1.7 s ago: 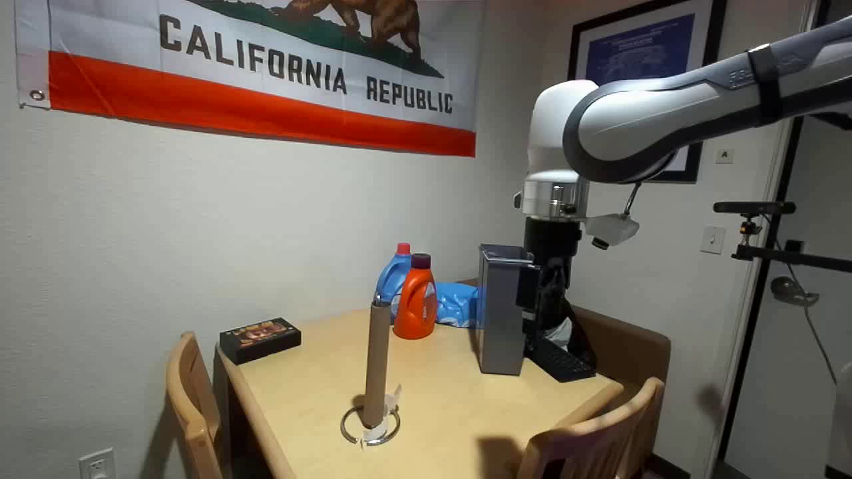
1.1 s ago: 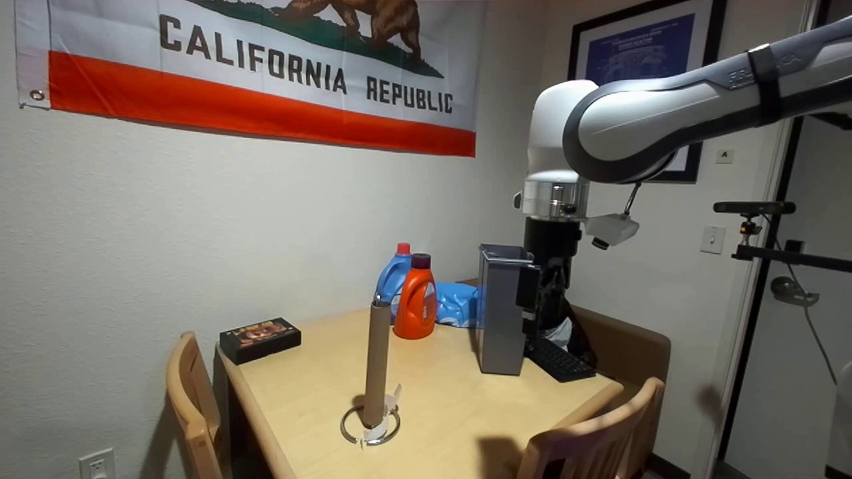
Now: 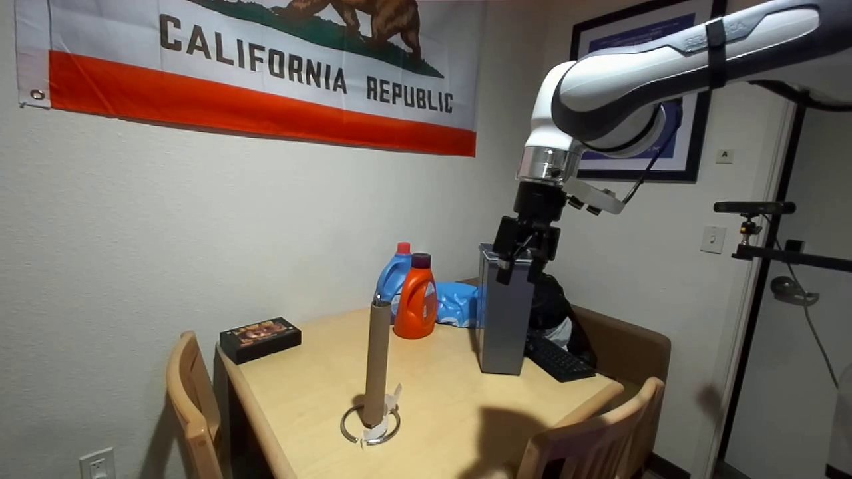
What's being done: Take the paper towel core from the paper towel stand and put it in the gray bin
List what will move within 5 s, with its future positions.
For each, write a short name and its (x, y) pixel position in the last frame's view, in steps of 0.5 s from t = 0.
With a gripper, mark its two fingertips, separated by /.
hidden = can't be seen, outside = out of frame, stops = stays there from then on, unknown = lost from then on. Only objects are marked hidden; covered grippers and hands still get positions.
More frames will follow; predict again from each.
gripper: (529, 283)/(502, 283) (499, 280)/(468, 270) (469, 280)/(436, 270) (450, 274)/(416, 265) (440, 278)/(405, 271) (426, 280)/(391, 272) (404, 286)/(367, 278) (401, 299)/(364, 294) (402, 306)/(365, 305) (398, 308)/(361, 307) (390, 310)/(363, 310)

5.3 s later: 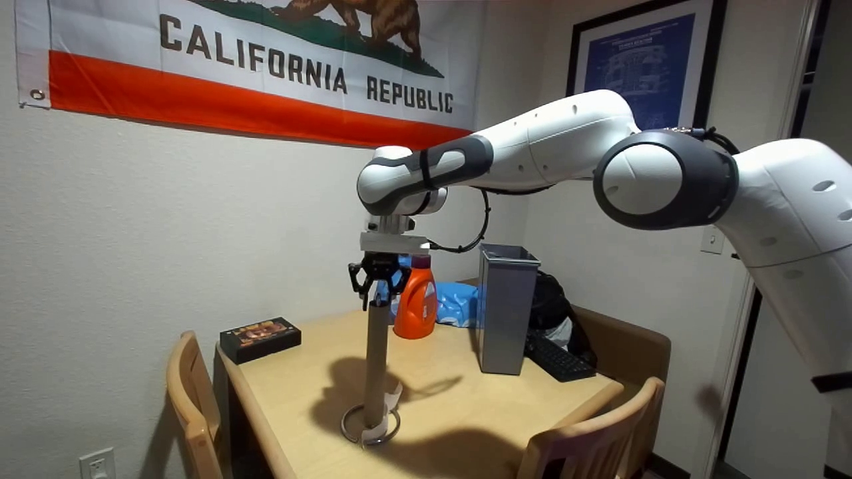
brown cardboard paper towel core: (375, 365) (377, 365) (377, 365) (377, 365) (375, 362) (374, 352) (374, 340) (375, 330) (376, 320) (377, 306) (379, 290)
gripper: (387, 309)/(365, 309) (393, 306)/(359, 305) (398, 307)/(360, 308) (391, 313)/(365, 315) (381, 311)/(372, 312) (383, 303)/(371, 304) (382, 291)/(373, 291) (384, 285)/(373, 285) (381, 278)/(379, 278) (383, 260)/(381, 259) (389, 241)/(387, 241)

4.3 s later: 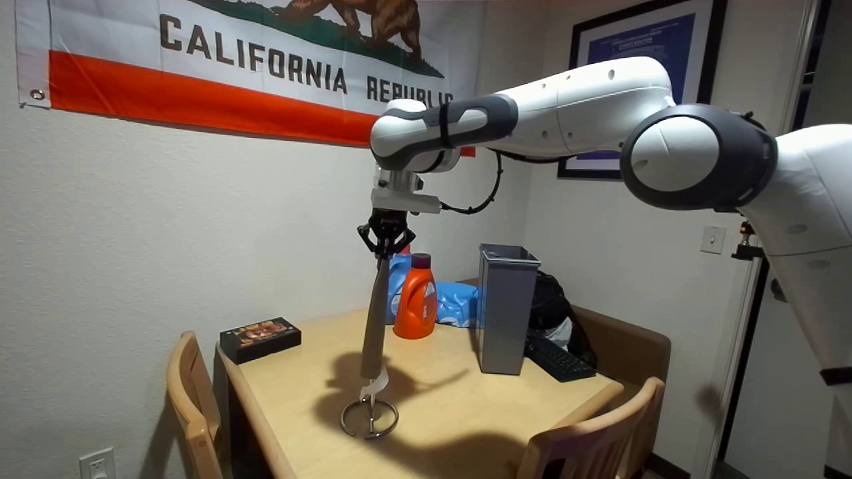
brown cardboard paper towel core: (377, 314) (378, 297) (380, 281) (382, 261) (386, 230) (378, 218) (382, 210) (397, 204) (412, 198) (416, 203) (415, 205)
gripper: (382, 270)/(380, 270) (386, 248)/(384, 248) (390, 236)/(389, 236) (393, 214)/(391, 214) (405, 181)/(403, 180) (405, 171)/(403, 170) (414, 162)/(412, 161) (439, 152)/(438, 151) (445, 153)/(444, 152) (450, 168)/(449, 167) (449, 169)/(448, 168)

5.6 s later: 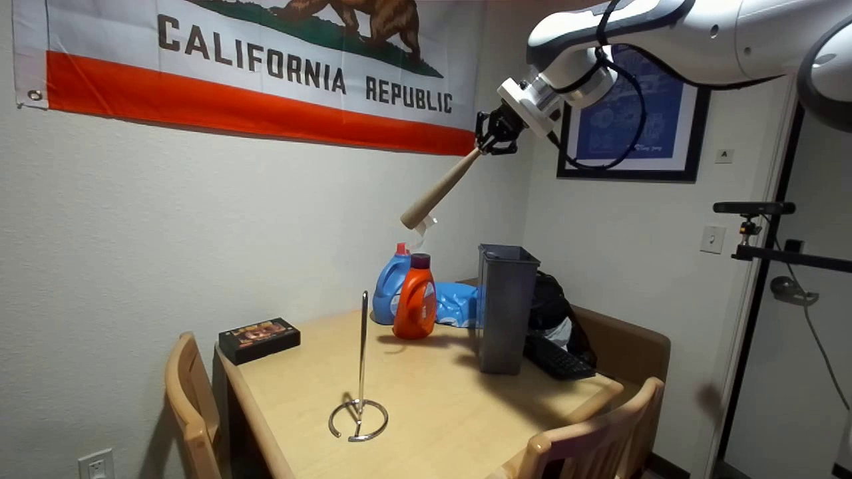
brown cardboard paper towel core: (439, 189) (467, 181) (491, 179) (509, 183) (522, 198) (532, 208) (532, 217) (526, 228) (524, 230) (518, 231) (516, 239)
gripper: (473, 158)/(472, 157) (501, 152)/(500, 151) (526, 149)/(525, 148) (542, 155)/(541, 154) (555, 171)/(554, 170) (565, 181)/(564, 180) (565, 190)/(564, 189) (560, 202)/(559, 201) (558, 204)/(557, 203) (549, 202)/(548, 201) (540, 214)/(539, 213)

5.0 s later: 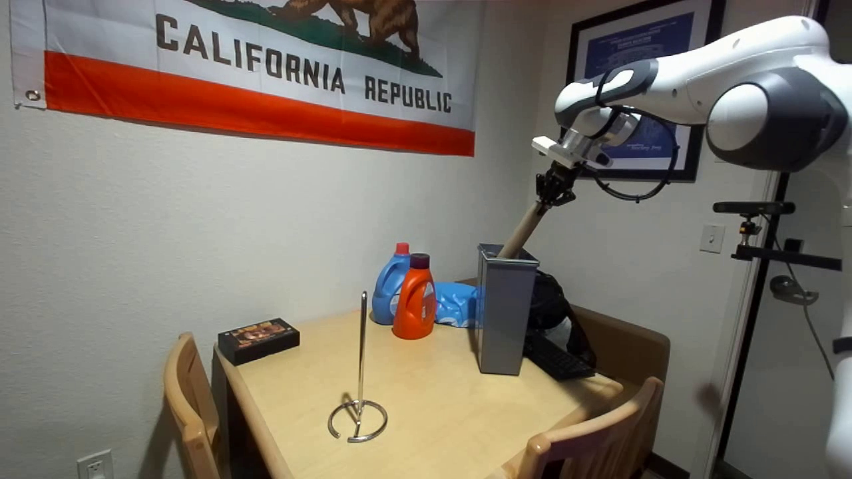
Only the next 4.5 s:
brown cardboard paper towel core: (516, 239) (515, 244) (514, 248) (512, 254) (502, 291) (499, 301) stops
gripper: (540, 214)/(539, 213) (538, 218)/(537, 217) (533, 220)/(532, 220) (533, 224)/(527, 221) (538, 226)/(521, 216) (540, 218)/(520, 205) (524, 198)/(503, 183) (490, 189)/(465, 172) (469, 204)/(440, 189) (469, 221)/(437, 209)

